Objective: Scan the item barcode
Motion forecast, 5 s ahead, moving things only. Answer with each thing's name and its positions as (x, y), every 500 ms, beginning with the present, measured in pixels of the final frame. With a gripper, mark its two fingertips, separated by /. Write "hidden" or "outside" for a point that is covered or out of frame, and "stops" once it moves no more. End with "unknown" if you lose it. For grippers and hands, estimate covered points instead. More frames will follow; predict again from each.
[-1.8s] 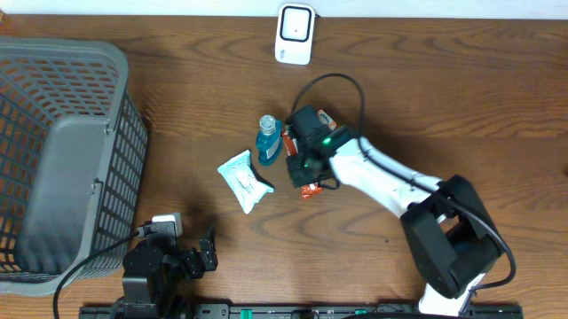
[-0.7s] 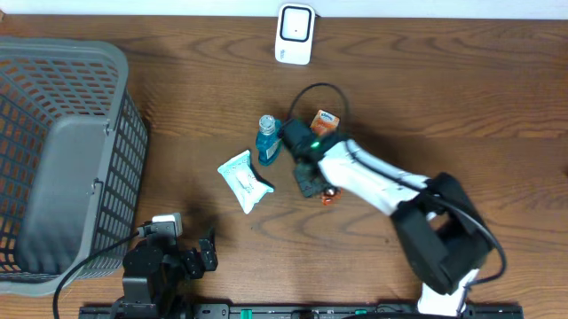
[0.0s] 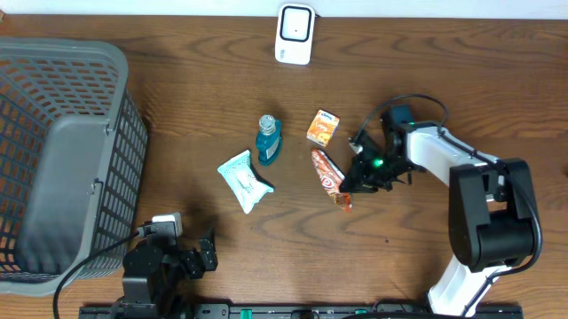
red candy bar: (330, 178) (341, 177) (343, 176) (343, 176) (351, 171) (359, 165) (360, 164) (363, 161) (381, 151) (361, 171) (356, 176)
robot's right gripper: (341, 190)/(341, 190) (361, 174)/(371, 177) (339, 159)/(369, 154) (334, 179)/(352, 171) (352, 178)/(353, 178) (363, 170)/(364, 170) (347, 163)/(366, 155) (361, 166)/(380, 157) (379, 164)/(379, 164) (350, 177)/(364, 173) (335, 187)/(367, 169)

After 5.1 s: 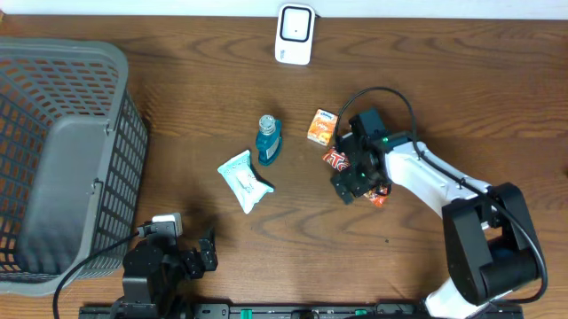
red candy bar: (356, 176) (348, 188) (335, 168) (315, 158) (308, 146) (316, 154) (324, 170) (321, 144) (316, 107) (307, 62) (307, 43)
robot's right gripper: (339, 193)/(372, 175) (358, 185)/(358, 185) (331, 173)/(331, 173) (316, 168)/(316, 168) (305, 149)/(305, 149) (312, 157)/(312, 157) (321, 169)/(321, 169) (318, 161)/(318, 161) (313, 118)/(313, 118) (300, 60)/(300, 60) (302, 44)/(302, 44)

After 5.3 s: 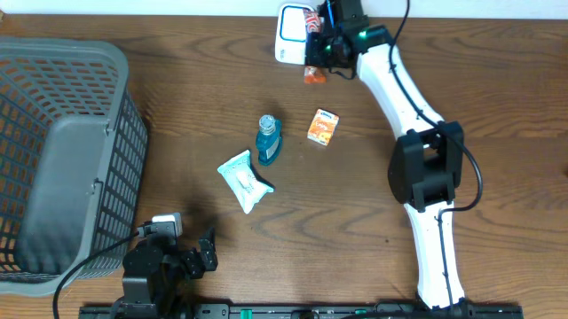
red candy bar: (313, 46) (452, 57) (539, 103) (546, 124) (554, 145) (556, 153) stops
small orange box: (323, 127) (323, 127) (323, 127) (323, 127) (323, 127) (323, 127) (323, 127) (322, 132) (322, 147) (323, 153) (323, 155)
robot's right gripper: (313, 55)/(313, 55) (476, 51)/(476, 51) outside (549, 111)/outside (428, 39)/(468, 57) (326, 110)/(348, 87) (319, 123)/(333, 105) (326, 120)/(326, 120) (333, 144)/(333, 144) (341, 160)/(341, 160) (321, 152)/(343, 168)

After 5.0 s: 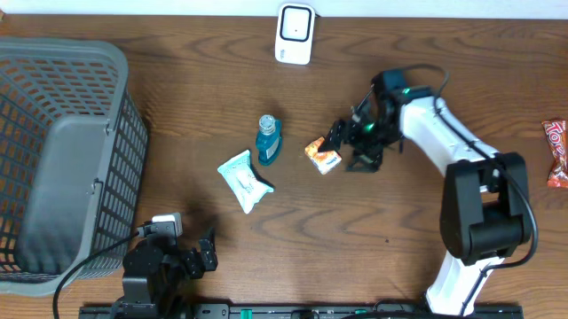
small orange box: (323, 155) (324, 153) (324, 152) (323, 152) (319, 150) (323, 170) (333, 203) (333, 215) (321, 194) (308, 120) (303, 69)
robot's right gripper: (321, 152)/(343, 168) (337, 159)/(343, 168) (333, 150)/(346, 164) (327, 150)/(339, 160) (329, 152)/(329, 152) (342, 196)/(343, 196) (350, 217)/(351, 217) (344, 236)/(344, 236) (328, 190)/(328, 190) (308, 121)/(308, 121) (311, 56)/(311, 56)

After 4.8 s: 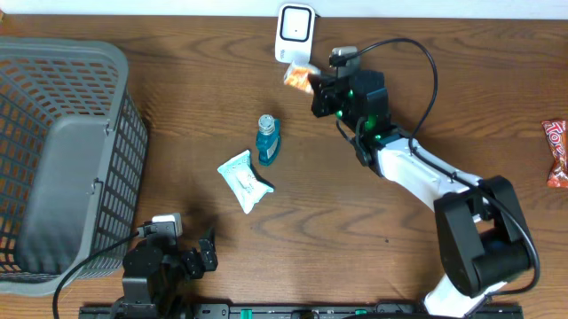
small orange box: (302, 77) (305, 56) (309, 36) (311, 23) hidden (547, 122) (539, 119) (534, 117) stops
robot's right gripper: (312, 76)/(312, 76) (304, 16)/(304, 16) (308, 14)/(308, 14) (380, 5)/(380, 5) (564, 63)/(565, 63) outside (558, 33)/outside (357, 39)/(393, 41) (261, 115)/(294, 92) (297, 139)/(307, 92) (291, 148)/(281, 105)

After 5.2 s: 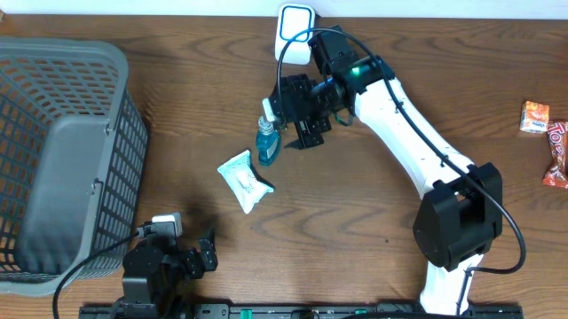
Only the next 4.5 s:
blue mouthwash bottle: (268, 140) (268, 140) (265, 138) (267, 129) (278, 127) (283, 126) (287, 125) stops
robot's right gripper: (285, 144)/(272, 101) (273, 150)/(258, 110) (258, 146)/(252, 133) (255, 138)/(252, 128) (268, 127)/(270, 117) (280, 124)/(285, 117) (273, 110)/(278, 102) (270, 124)/(281, 104) (267, 132)/(287, 100) (276, 117)/(300, 82)

